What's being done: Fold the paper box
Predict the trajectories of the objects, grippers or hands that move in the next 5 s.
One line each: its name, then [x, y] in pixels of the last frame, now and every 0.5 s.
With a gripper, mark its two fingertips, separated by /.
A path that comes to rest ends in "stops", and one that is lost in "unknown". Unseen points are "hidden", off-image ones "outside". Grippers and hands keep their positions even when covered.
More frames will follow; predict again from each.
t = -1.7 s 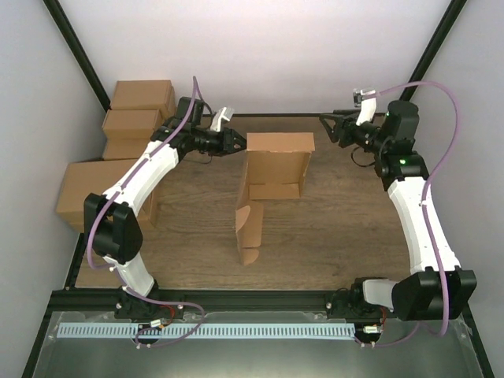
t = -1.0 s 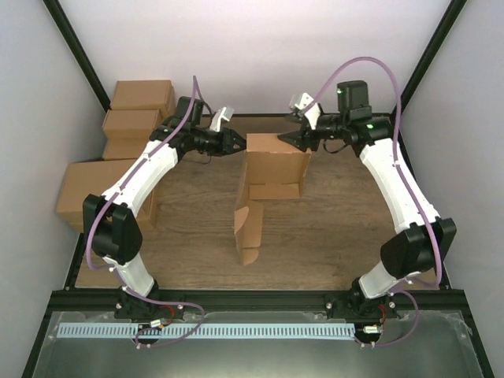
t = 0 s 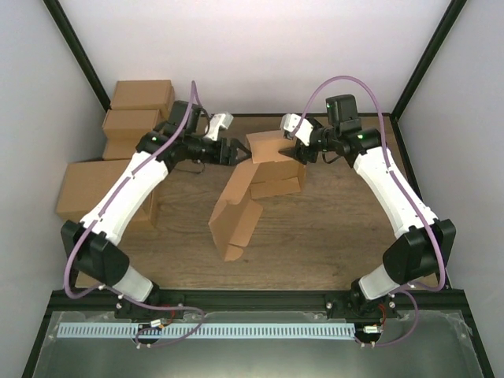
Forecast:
brown cardboard mailer box: [257, 189] [257, 189] [257, 189] [254, 186] [252, 184] [251, 182] [250, 185] [250, 187] [251, 182] [254, 163] [258, 144]
robot's left gripper: [232, 154]/[249, 155] [238, 171]/[266, 193] [236, 180]/[247, 191] [232, 184]/[233, 185] [224, 176]/[244, 197] [228, 180]/[229, 181] [229, 186]/[229, 187] [232, 185]/[233, 185] [234, 184]/[234, 184] [232, 181]/[235, 183] [194, 141]/[230, 157]
robot's right gripper: [280, 153]/[286, 130] [278, 153]/[283, 130] [278, 151]/[284, 128] [279, 150]/[285, 128] [279, 150]/[284, 129] [278, 149]/[284, 127] [278, 149]/[283, 127] [276, 157]/[278, 135] [269, 150]/[269, 136] [267, 138]/[267, 137] [280, 112]/[281, 110]

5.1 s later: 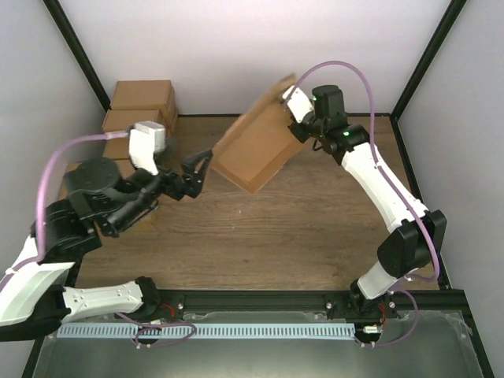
brown cardboard mailer box: [258, 140] [256, 141] [260, 163] [264, 185] [263, 188] [259, 190] [256, 190] [255, 188] [257, 188] [259, 191] [259, 194]
robot's left gripper: [177, 139]/[214, 151] [166, 151]/[203, 154] [177, 173]/[206, 174] [183, 176]/[211, 176] [185, 184]/[211, 182] [187, 182]/[211, 176] [185, 181]/[208, 177] [193, 184]/[212, 180] [205, 161]/[210, 160] [213, 161]/[214, 161] [214, 165]/[214, 165]
robot's right gripper: [291, 114]/[292, 113] [296, 178]/[297, 178] [308, 213]/[310, 214] [299, 218]/[305, 219] [298, 220]/[307, 220] [298, 222]/[299, 222] [294, 222]/[296, 222] [295, 222]/[296, 222] [296, 223]/[298, 223] [285, 212]/[308, 210] [293, 183]/[321, 178]

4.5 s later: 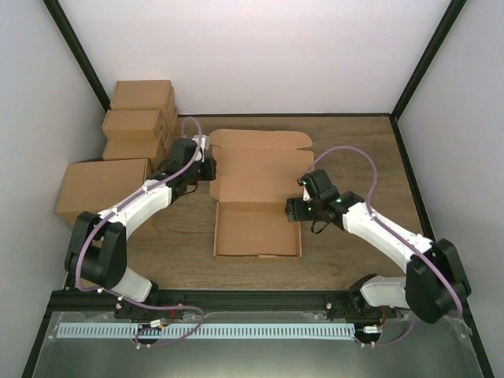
brown cardboard mailer box: [259, 191] [259, 194] [258, 193] [257, 196] [256, 198] [255, 200] [254, 201] [253, 198] [253, 189] [252, 183] [251, 182]
robot's left gripper: [214, 162]/[215, 162] [214, 164]/[214, 165] [211, 168]/[212, 168] [210, 170]/[211, 170] [209, 174]/[209, 174] [207, 176]/[207, 176] [207, 176]/[207, 176] [204, 175]/[211, 177] [183, 174]/[208, 173] [175, 174]/[199, 171] [178, 161]/[200, 161]
robot's right gripper: [285, 210]/[308, 208] [294, 182]/[322, 177] [297, 179]/[326, 174] [298, 183]/[324, 180] [299, 181]/[325, 180] [303, 168]/[320, 169] [297, 167]/[304, 167] [297, 170]/[298, 169] [295, 155]/[296, 154] [294, 147]/[295, 147] [293, 149]/[294, 149]

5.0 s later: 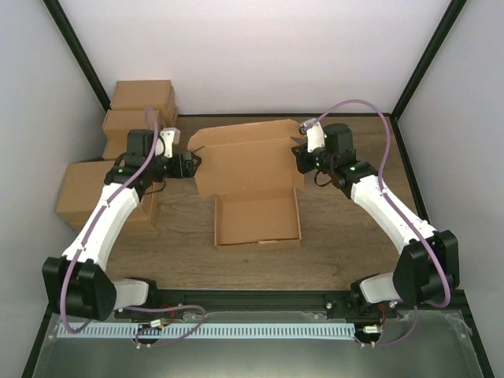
brown cardboard mailer box: [251, 182] [249, 178] [247, 175] [248, 175] [249, 183] [246, 183] [243, 189] [242, 194] [240, 193] [242, 199] [242, 209]
robot's left gripper: [178, 160]/[200, 160] [190, 159]/[200, 160] [203, 159]/[204, 159] [205, 154]/[205, 154] [208, 163]/[208, 162] [208, 147]/[209, 146] [204, 173]/[204, 173] [204, 181]/[204, 180] [207, 188]/[208, 188] [190, 194]/[214, 189] [192, 159]/[219, 168]
robot's right gripper: [293, 149]/[294, 149] [292, 149]/[293, 149] [291, 148]/[292, 147] [290, 147]/[291, 147] [288, 154]/[289, 154] [288, 151]/[288, 151] [284, 164]/[285, 164] [283, 170]/[284, 170] [281, 175]/[282, 176] [281, 179]/[281, 179] [275, 183]/[276, 183]

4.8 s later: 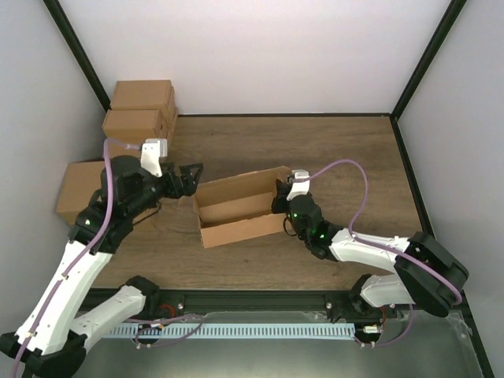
brown cardboard mailer box: [243, 207] [241, 212] [241, 214] [246, 218] [252, 221] [248, 219] [245, 217] [244, 217] [244, 217] [245, 220] [245, 224]
robot's left gripper: [175, 164]/[204, 166] [220, 170]/[237, 183] [237, 187]/[243, 194] [246, 195]/[247, 196] [254, 201]/[255, 201] [256, 216]/[258, 220] [257, 227]/[264, 235] [257, 225]/[265, 234] [257, 224]/[263, 232] [258, 228]/[263, 235] [257, 231]/[268, 245]
robot's right gripper: [277, 182]/[278, 182] [274, 185]/[275, 184] [273, 185]/[274, 184] [273, 191]/[277, 190] [271, 211]/[293, 204] [280, 224]/[303, 222] [285, 207]/[310, 205] [289, 175]/[307, 177] [274, 201]/[286, 204] [276, 207]/[286, 210] [280, 214]/[295, 218]

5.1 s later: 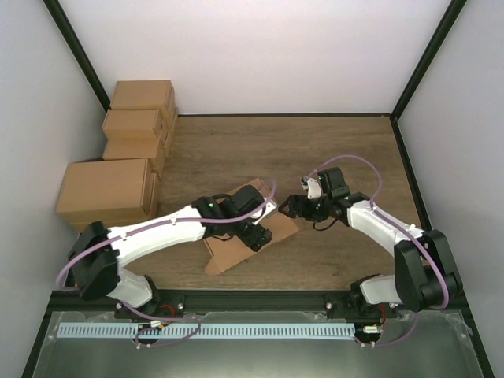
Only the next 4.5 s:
brown cardboard mailer box: [246, 224] [246, 224] [246, 224] [245, 222] [251, 214] [255, 211] [256, 210] [256, 210] [256, 210] [255, 203]
robot's left gripper: [252, 222]/[270, 239] [199, 207]/[224, 206] [198, 235]/[215, 228] [205, 243]/[213, 239] [212, 226]/[223, 223] [207, 206]/[229, 204] [200, 216]/[214, 213] [203, 214]/[203, 214] [210, 221]/[212, 220] [212, 219]/[213, 219]
robot's right gripper: [280, 209]/[297, 212] [275, 209]/[291, 210] [275, 217]/[288, 218] [276, 220]/[284, 221] [281, 220]/[294, 221] [283, 221]/[300, 224] [288, 212]/[304, 214] [299, 214]/[307, 216] [302, 226]/[302, 226] [295, 226]/[295, 226]

